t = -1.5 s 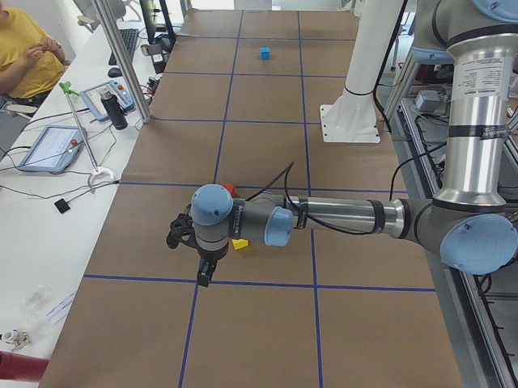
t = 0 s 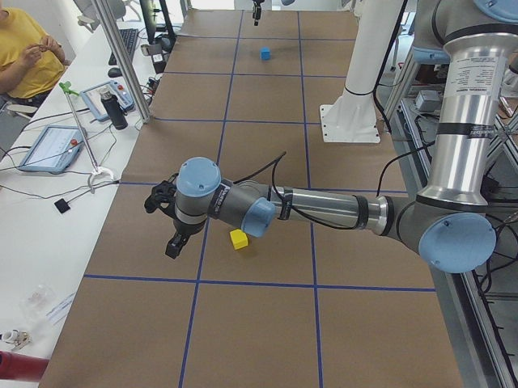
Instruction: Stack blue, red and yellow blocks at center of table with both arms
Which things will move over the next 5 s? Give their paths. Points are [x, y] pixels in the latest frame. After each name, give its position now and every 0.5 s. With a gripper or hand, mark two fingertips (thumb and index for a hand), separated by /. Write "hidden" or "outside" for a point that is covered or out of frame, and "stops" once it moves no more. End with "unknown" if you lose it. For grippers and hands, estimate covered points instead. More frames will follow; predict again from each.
blue block: [265, 53] [265, 53] [265, 53] [265, 53] [264, 54] [257, 63] [248, 78] [239, 93] [240, 103] [242, 111] [244, 119]
human hand on the right: [42, 41]/[39, 46] [42, 41]/[39, 46] [43, 42]/[40, 46] [42, 42]/[39, 46] [42, 39]/[38, 44] [40, 37]/[36, 42] [38, 37]/[33, 42] [35, 36]/[30, 41] [37, 36]/[32, 41] [40, 36]/[36, 41] [42, 35]/[39, 41]
robot's right gripper: [255, 26]/[253, 19] [260, 46]/[259, 38] [264, 53]/[262, 46] [266, 57]/[264, 50] [265, 58]/[263, 54] [257, 61]/[255, 57] [244, 73]/[244, 68] [238, 100]/[240, 94] [242, 120]/[244, 113] [244, 123]/[246, 116] [233, 108]/[237, 98]

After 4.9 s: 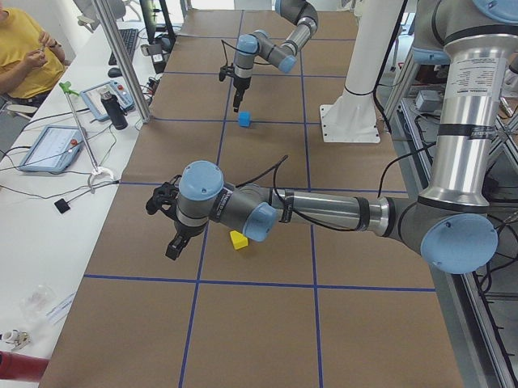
red block: hidden hidden hidden hidden [227, 193] [227, 193] [227, 186] [230, 157] [233, 128] [238, 112] [244, 111]
robot's left gripper: [176, 253]/[194, 229] [175, 233]/[192, 210] [191, 192]/[205, 173] [211, 186]/[221, 170] [217, 196]/[227, 181] [219, 201]/[227, 188] [222, 190]/[228, 181] [219, 152]/[224, 144] [229, 121]/[232, 113] [238, 115]/[241, 108] [242, 115]/[245, 108]
robot's right gripper: [236, 113]/[240, 102] [213, 72]/[216, 63] [217, 31]/[216, 23] [234, 13]/[230, 6] [241, 9]/[236, 3] [242, 10]/[238, 3] [246, 10]/[243, 3] [256, 11]/[253, 4] [261, 10]/[259, 3] stops

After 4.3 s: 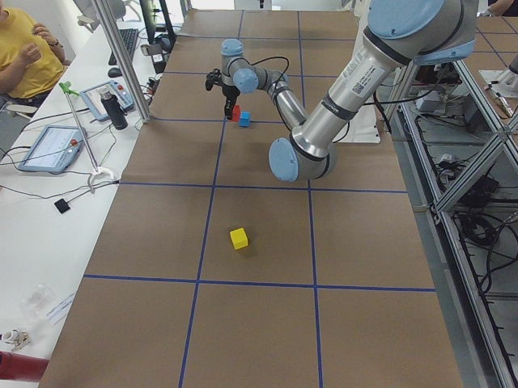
red block: [235, 113] [241, 111] stops
human hand on the right: [37, 27]/[32, 32] [39, 33]/[34, 38] [40, 39]/[36, 44] [41, 39]/[37, 44] [41, 39]/[38, 44] [41, 39]/[38, 43] [41, 38]/[37, 43] [41, 38]/[37, 42] [40, 37]/[36, 42] [39, 36]/[34, 41] [37, 36]/[32, 40]

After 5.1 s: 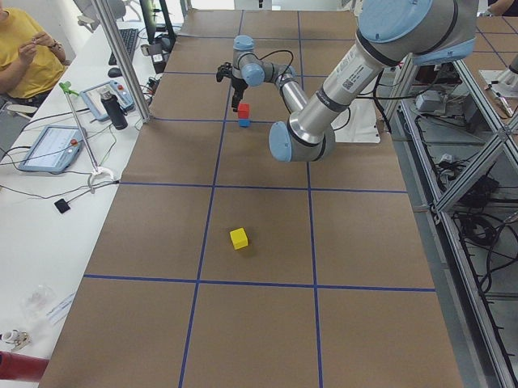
yellow block: [239, 238] [239, 238] [239, 238] [239, 238] [239, 238] [239, 239] [238, 239] [238, 239] [236, 241] [230, 223] [223, 184]
robot's left gripper: [234, 112]/[239, 100] [219, 132]/[228, 119] [209, 173]/[224, 159] [221, 212]/[239, 200] [231, 233]/[252, 222] [228, 239]/[250, 229] [225, 241]/[246, 232] [222, 244]/[243, 234] [225, 245]/[243, 236] [228, 230]/[239, 223] [213, 188]/[221, 179]

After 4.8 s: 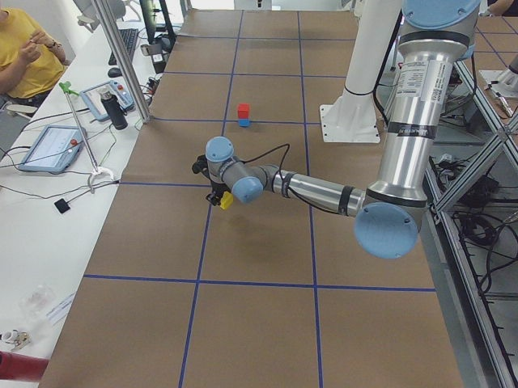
yellow block: [224, 200] [220, 161] [226, 133] [238, 112] [244, 100] [244, 101] [244, 102] [243, 103] [243, 103] [243, 103] hidden
robot's left gripper: [219, 205]/[229, 196] [211, 165]/[218, 156] [226, 128]/[230, 120] [240, 105]/[242, 97] [244, 105]/[245, 98] [243, 107]/[245, 100] [243, 108]/[245, 101] [243, 107]/[245, 100] [243, 108]/[244, 100] [242, 106]/[244, 95] [236, 103]/[241, 91]

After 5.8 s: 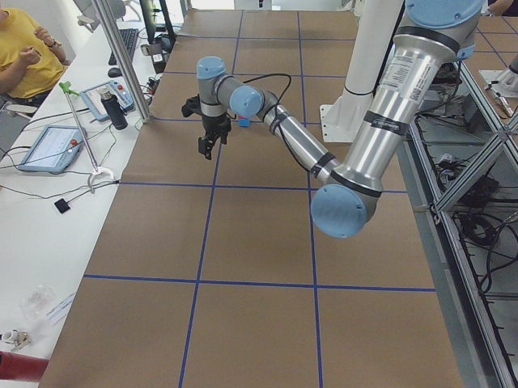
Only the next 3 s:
human hand on the left: [33, 48]/[39, 53] [34, 31]/[38, 28] [30, 20]/[33, 11] [20, 18]/[20, 7] [21, 20]/[23, 11] [22, 21]/[25, 12] [23, 21]/[27, 12]
human hand on the right: [39, 31]/[35, 33] [40, 28]/[38, 23] [37, 25]/[36, 15] [27, 22]/[23, 11] stops
robot's left gripper: [208, 163]/[223, 149] [201, 240]/[220, 220] [212, 290]/[228, 264] [221, 302]/[232, 272] [226, 304]/[232, 273] [219, 301]/[228, 270] [218, 300]/[227, 270]

